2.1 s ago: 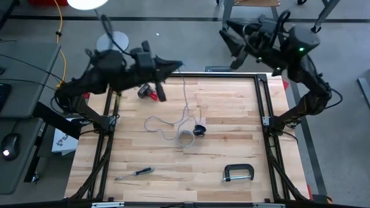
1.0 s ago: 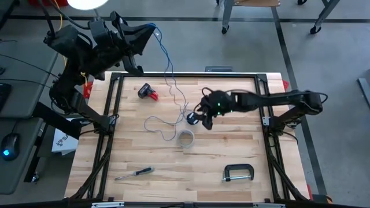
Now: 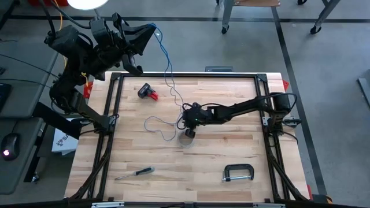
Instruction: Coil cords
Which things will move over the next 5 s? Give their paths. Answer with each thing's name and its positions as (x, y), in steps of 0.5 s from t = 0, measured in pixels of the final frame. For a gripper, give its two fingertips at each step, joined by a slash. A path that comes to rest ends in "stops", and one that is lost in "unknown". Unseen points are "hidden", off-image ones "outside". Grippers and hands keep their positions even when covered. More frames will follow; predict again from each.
black spool: hidden (186, 121) (217, 122) (206, 109) (212, 130) (213, 132) (211, 122) (212, 119) stops
thin blue cord: (169, 99) (167, 99) (171, 107) (179, 112) (192, 108) (193, 108) (184, 110) (178, 115) (184, 119) stops
robot's left gripper: (154, 25)/(154, 25) (139, 27)/(139, 27) (147, 56)/(147, 56) (169, 99)/(169, 99) (169, 124)/(169, 124) (161, 98)/(161, 98) (143, 79)/(144, 80) (149, 86)/(152, 91) (148, 83)/(151, 88) (168, 97)/(167, 104) (200, 116)/(199, 124)
robot's right gripper: (183, 122)/(183, 120) (185, 112)/(185, 112) (204, 85)/(204, 85) (221, 57)/(221, 57) (233, 44)/(233, 44) (235, 36)/(235, 36) (230, 50)/(231, 47) (215, 67)/(222, 56) (211, 88)/(216, 80) (214, 91)/(219, 81) (224, 109)/(231, 101)

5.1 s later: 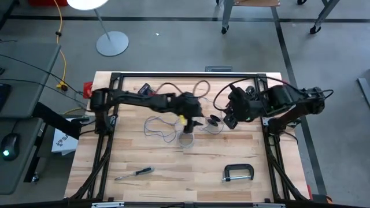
black spool: (214, 120) hidden hidden hidden hidden (183, 82) (172, 60) (162, 44) (168, 43) (150, 25) (150, 25)
thin blue cord: (187, 119) (187, 119) (187, 119) (187, 119) (184, 119) (172, 114) (170, 107) (169, 103) (168, 103) (158, 92) (158, 92)
robot's left gripper: (204, 117)/(203, 125) (212, 114)/(211, 122) (210, 118)/(208, 124) (211, 121)/(211, 124) (204, 119)/(204, 120) (178, 82)/(178, 82) (164, 58)/(164, 58) (154, 46)/(154, 46) (159, 44)/(159, 44) (143, 30)/(143, 30) (143, 31)/(143, 31)
robot's right gripper: (223, 110)/(230, 102) (217, 113)/(224, 106) (217, 112)/(224, 104) (216, 112)/(223, 104) (217, 104)/(225, 97) (224, 90)/(232, 85) (212, 89)/(219, 81) (204, 87)/(210, 77) (188, 93)/(191, 82) (167, 99)/(171, 89) (153, 98)/(158, 88)

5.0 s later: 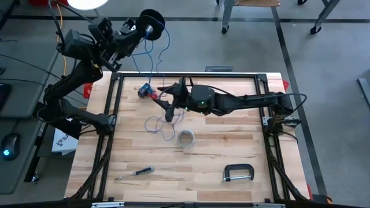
black spool: (150, 25) (150, 23) (127, 4) (120, 6) (146, 31) (158, 53) (159, 73) (159, 92) (157, 112) (164, 107) (163, 99)
thin blue cord: (158, 92) (158, 91) (154, 87) (156, 88) (161, 98) (164, 109) (166, 117) (167, 122) (167, 127) stops
robot's left gripper: (143, 31)/(143, 31) (143, 30)/(143, 30) (120, 10)/(120, 10) (110, 7)/(110, 7) (138, 25)/(138, 25) (149, 51)/(149, 51) (153, 60)/(153, 60) (158, 100)/(158, 100) (154, 115)/(154, 115) (162, 110)/(162, 110) (160, 103)/(160, 103)
robot's right gripper: (153, 98)/(158, 88) (150, 97)/(153, 90) (154, 108)/(154, 108) (172, 115)/(172, 115) (172, 113)/(174, 109) (182, 108)/(183, 98) (185, 92)/(187, 81) (187, 90)/(188, 80) (193, 97)/(194, 87) (191, 110)/(191, 101) (173, 112)/(173, 104)

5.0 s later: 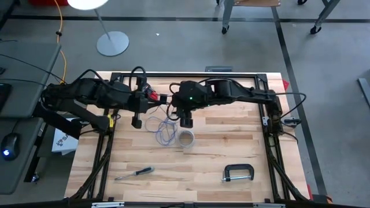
black spool: (163, 99) (161, 102) (170, 121) (162, 95) (87, 17) hidden (118, 24) (141, 52) (163, 83) (181, 94) (178, 84)
thin blue cord: (165, 125) (165, 125) (167, 124) (168, 120) (165, 112) (156, 103) (162, 109) (169, 113) (173, 119) stops
robot's left gripper: (160, 103)/(160, 103) (158, 106)/(158, 106) (166, 124)/(166, 124) (157, 98)/(157, 98) (92, 26)/(92, 26) outside (106, 28)/(106, 28) (132, 49)/(132, 49) (163, 94)/(163, 94) (184, 104)/(184, 104) (166, 79)/(166, 79)
robot's right gripper: (173, 112)/(173, 104) (175, 107)/(175, 107) (174, 99)/(174, 99) (189, 95)/(189, 95) (204, 79)/(204, 79) (217, 84)/(217, 84) (209, 86)/(211, 82) (206, 78)/(211, 69) (197, 83)/(199, 73) (198, 88)/(199, 78) (194, 90)/(194, 81)

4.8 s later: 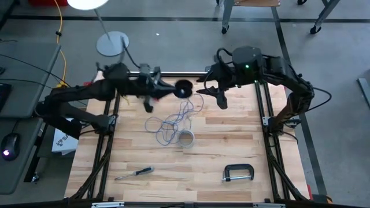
black spool: (183, 89) (170, 77) (171, 77) (175, 76) (186, 67) (187, 75) (187, 89) (188, 95) (186, 95) (181, 95) (180, 94)
robot's left gripper: (177, 89)/(177, 89) (165, 79)/(165, 79) (166, 79)/(166, 79) (169, 77)/(169, 77) (160, 75)/(161, 80) (174, 74)/(174, 79) (176, 85)/(176, 92) (176, 90)/(175, 95) (180, 90)/(179, 94) (175, 91)/(175, 91) (175, 90)/(175, 90)
robot's right gripper: (197, 92)/(197, 83) (178, 83)/(180, 74) (177, 82)/(178, 75) (177, 79)/(177, 78) (190, 67)/(190, 67) (187, 74)/(187, 74) (192, 92)/(192, 92) (192, 96)/(192, 96) (190, 97)/(190, 97) (195, 88)/(195, 85) (191, 91)/(192, 84)

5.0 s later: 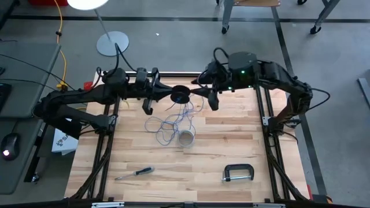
black spool: (180, 94) (182, 92) (185, 91) (192, 91) (192, 87) (179, 70) (182, 54) (183, 47) (182, 46) (183, 43) (184, 42)
thin blue cord: (175, 120) (175, 120) (175, 120) (175, 120) (175, 119) (175, 116) (176, 114) stops
robot's left gripper: (175, 90)/(175, 90) (176, 88)/(176, 88) (178, 88)/(178, 88) (161, 78)/(162, 83) (157, 97)/(158, 101) (158, 74)/(160, 79) (174, 61)/(175, 66) (180, 63)/(179, 68) (184, 70)/(182, 74) (184, 76)/(184, 77) (184, 83)/(184, 84)
robot's right gripper: (191, 91)/(192, 84) (189, 91)/(190, 84) (188, 89)/(188, 88) (198, 83)/(198, 83) (190, 92)/(190, 92) (184, 72)/(184, 72) (186, 55)/(186, 55) (189, 45)/(189, 45) (187, 45)/(187, 45) (189, 42)/(189, 42) (189, 42)/(189, 42)

